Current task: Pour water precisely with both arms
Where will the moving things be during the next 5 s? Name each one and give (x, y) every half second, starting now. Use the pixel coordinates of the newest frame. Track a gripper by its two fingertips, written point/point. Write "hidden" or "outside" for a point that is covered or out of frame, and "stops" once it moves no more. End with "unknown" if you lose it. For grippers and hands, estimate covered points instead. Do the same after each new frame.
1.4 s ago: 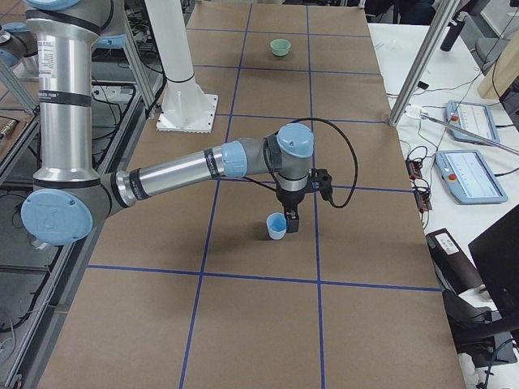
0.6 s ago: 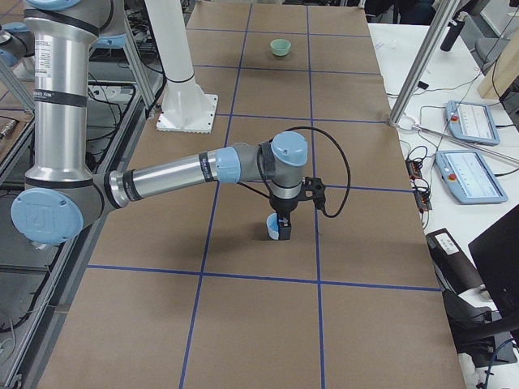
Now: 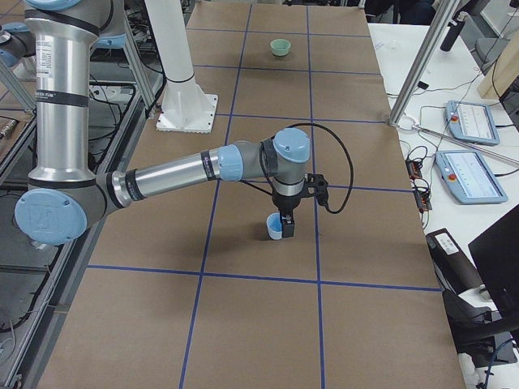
pale green bowl: (281, 47) (281, 47) (281, 47) (281, 47) (281, 48) (286, 49) (287, 65) (284, 90) (283, 106) (282, 109) (281, 112)
robot's left gripper: (291, 5)/(289, 11) (290, 23)/(288, 28) (286, 34)/(284, 40) (283, 43)/(281, 46) (283, 47)/(283, 47) (289, 48)/(289, 48) (292, 58)/(292, 58) (286, 88)/(286, 88) (282, 107)/(282, 107) stops
robot's right gripper: (282, 211)/(286, 236) (282, 209)/(285, 234) (280, 207)/(284, 232) (280, 206)/(284, 230) (281, 204)/(286, 228) (281, 204)/(286, 228) (281, 202)/(288, 225) stops

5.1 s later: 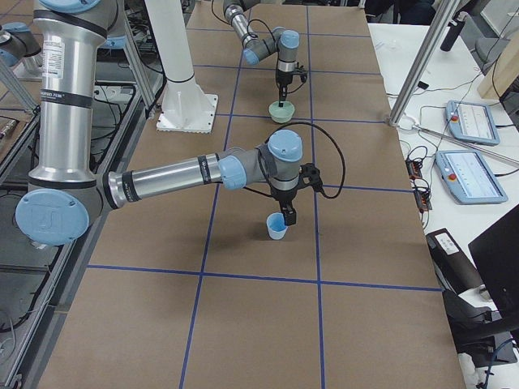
robot's left gripper: (282, 107)/(282, 107) (281, 103)/(281, 105) (281, 96)/(282, 104) stops
robot's right gripper: (279, 200)/(287, 223) (277, 200)/(286, 223) (265, 210)/(275, 233) (261, 225)/(271, 249) (261, 217)/(275, 239) (262, 216)/(278, 235) (262, 215)/(277, 234) (264, 216)/(278, 235) (266, 218)/(280, 236) (268, 218)/(282, 235) (271, 214)/(285, 231)

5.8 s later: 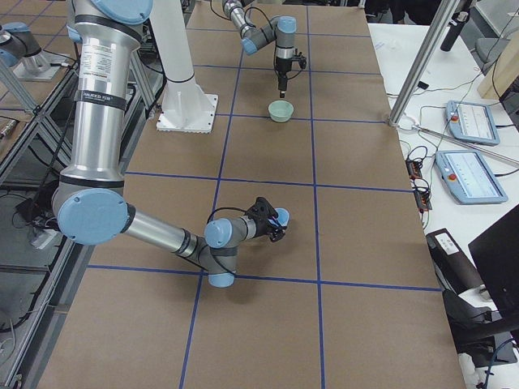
light blue cup: (279, 221) (290, 187) (301, 152) (297, 134) (289, 121) (281, 109) (278, 105) stops
robot's left gripper: (282, 91)/(283, 99) (285, 88)/(286, 95) (294, 75)/(296, 81) (300, 64)/(301, 70) (302, 58)/(303, 64) stops
robot's right gripper: (274, 214)/(286, 227) (289, 184)/(299, 196) (301, 147)/(311, 158) (286, 109)/(294, 116) (276, 101)/(284, 105) (275, 102)/(284, 104) (274, 106)/(283, 105) stops

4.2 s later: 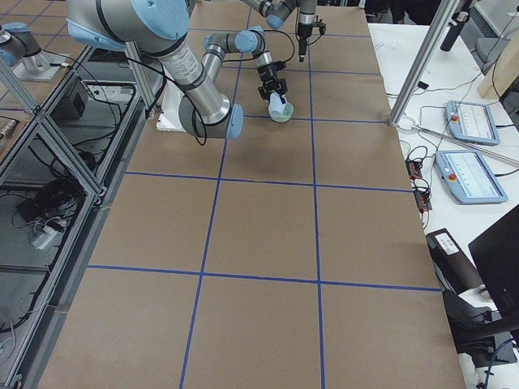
light blue cup: (277, 104) (277, 102) (277, 101) (278, 102) (280, 111) (282, 136) (285, 160) (284, 182) (283, 203) (281, 213) (280, 215)
robot's right gripper: (273, 108)/(283, 105) (272, 107)/(283, 103) (273, 106)/(283, 102) (275, 103)/(284, 102) (277, 107)/(284, 111) (279, 122)/(285, 130) (284, 152)/(289, 164) (282, 185)/(287, 199) (280, 203)/(285, 217) (280, 206)/(286, 221) (278, 204)/(286, 224)

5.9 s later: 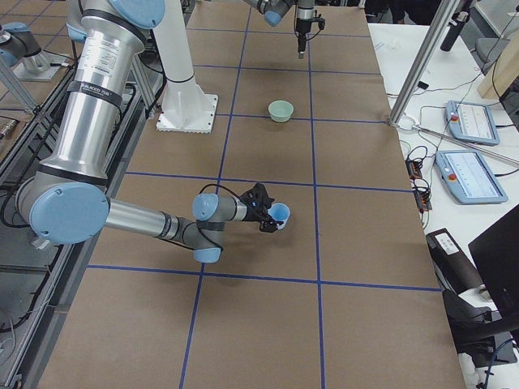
pale green bowl: (281, 111) (281, 111) (281, 111) (281, 111) (281, 112) (281, 113) (282, 95) (282, 75) (282, 55) (286, 44) (287, 42)
robot's left gripper: (301, 54)/(302, 60) (299, 55)/(301, 61) (289, 75)/(292, 82) (284, 95)/(285, 103) (282, 103)/(282, 108) (282, 105)/(282, 105) (289, 90)/(289, 90) (287, 64)/(287, 65) (284, 49)/(284, 49) (287, 37)/(287, 37) (289, 35)/(289, 35)
robot's right gripper: (274, 202)/(282, 223) (281, 206)/(289, 228) (302, 215)/(312, 238) (308, 224)/(321, 247) (308, 216)/(321, 239) (309, 214)/(322, 237) (310, 212)/(323, 235) (310, 210)/(323, 233) (310, 211)/(323, 233) (310, 209)/(323, 232) (310, 206)/(323, 228)

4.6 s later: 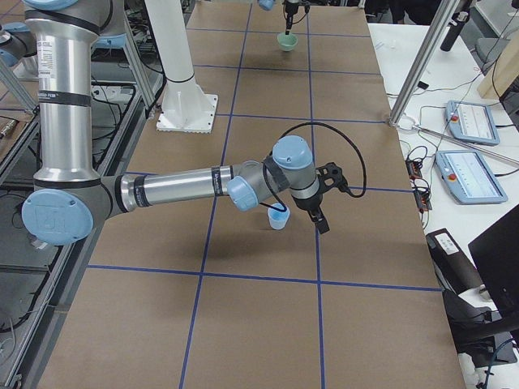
robot's left gripper: (288, 36)/(288, 36) (289, 36)/(289, 36) (289, 36)/(289, 37) (289, 32)/(289, 37) (298, 16)/(297, 20) (304, 4)/(302, 9) outside outside outside stops
robot's right gripper: (310, 208)/(323, 230) (310, 206)/(323, 228) (310, 206)/(322, 229) (310, 204)/(322, 227) (307, 206)/(316, 230) (301, 213)/(307, 238) (296, 215)/(301, 241) (296, 219)/(300, 245) stops

